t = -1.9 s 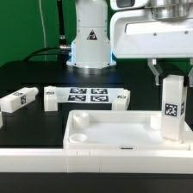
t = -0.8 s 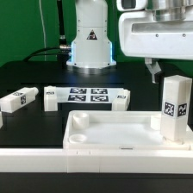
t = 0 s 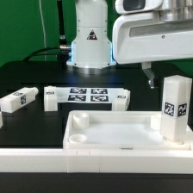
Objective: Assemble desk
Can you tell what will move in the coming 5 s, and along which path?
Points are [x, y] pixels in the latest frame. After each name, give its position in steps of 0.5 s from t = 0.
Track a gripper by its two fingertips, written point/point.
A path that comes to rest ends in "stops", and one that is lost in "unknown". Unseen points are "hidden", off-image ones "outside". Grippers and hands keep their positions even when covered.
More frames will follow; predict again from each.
gripper: [160, 87]/outside [162, 90]/outside [169, 90]/[188, 85] [169, 90]/[184, 86] [167, 89]/[186, 87] [167, 89]/[186, 89] [169, 87]/[185, 89] [177, 87]/[189, 90] [169, 84]/outside [165, 87]/outside [163, 90]/outside

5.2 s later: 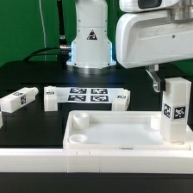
gripper: [165, 90]/outside [173, 89]/outside [173, 89]/[190, 86] [167, 89]/[187, 88] [166, 88]/[185, 89] [170, 87]/[185, 89] [173, 87]/[184, 90] [167, 84]/outside [162, 86]/outside [157, 89]/outside [158, 92]/outside

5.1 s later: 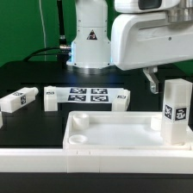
gripper: [159, 92]/outside [169, 90]/[185, 87] [166, 90]/[185, 88] [165, 89]/[183, 89] [168, 88]/[183, 90] [169, 88]/[183, 91] [162, 87]/outside [161, 89]/outside [162, 92]/outside [167, 94]/outside [172, 92]/[187, 89]

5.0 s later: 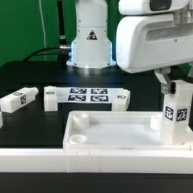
white desk leg: [177, 112] [176, 112] [176, 113] [176, 113] [176, 113] [176, 113] [176, 113] [175, 113] [174, 113] [173, 113] [173, 114]
white desk top: [128, 134] [128, 134] [128, 134] [128, 134] [128, 134] [128, 134] [128, 134] [128, 134] [126, 134] [125, 133] [124, 133]
gripper: [172, 92]/[187, 89] [169, 91]/[187, 90] [167, 90]/[185, 91] [168, 89]/[185, 91] [157, 90]/outside [156, 93]/outside [159, 94]/outside [165, 95]/[188, 87] [171, 93]/[183, 89] [167, 92]/[183, 90] [165, 92]/[184, 91]

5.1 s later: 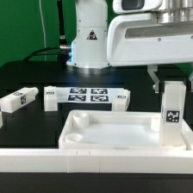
white desk leg: [173, 114] [162, 114] [161, 112] stops
white desk top: [124, 133] [115, 129] [113, 130] stops
gripper: [165, 92]/[184, 91] [155, 91]/[174, 92] [147, 89]/[176, 92] [135, 63]/[175, 63] [133, 63]/[172, 63] [134, 63]/[173, 63] [126, 78]/[159, 79] [114, 83]/[147, 84] [100, 92]/[131, 93] [96, 93]/[128, 94] [98, 93]/[128, 94]

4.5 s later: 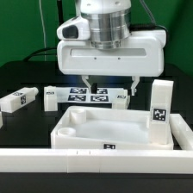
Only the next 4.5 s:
white desk leg: [121, 100] [121, 100] [121, 100] [121, 100] [121, 100] hidden hidden hidden [119, 86] [118, 81]
gripper: [96, 93]/[128, 94] [98, 93]/[128, 94] [99, 97]/[128, 97] [99, 96]/[128, 97] [103, 101]/[131, 102] [107, 105]/[131, 106] [113, 105]/[125, 105] [111, 86]/[125, 85] [111, 86]/[125, 85] [109, 80]/[124, 79]

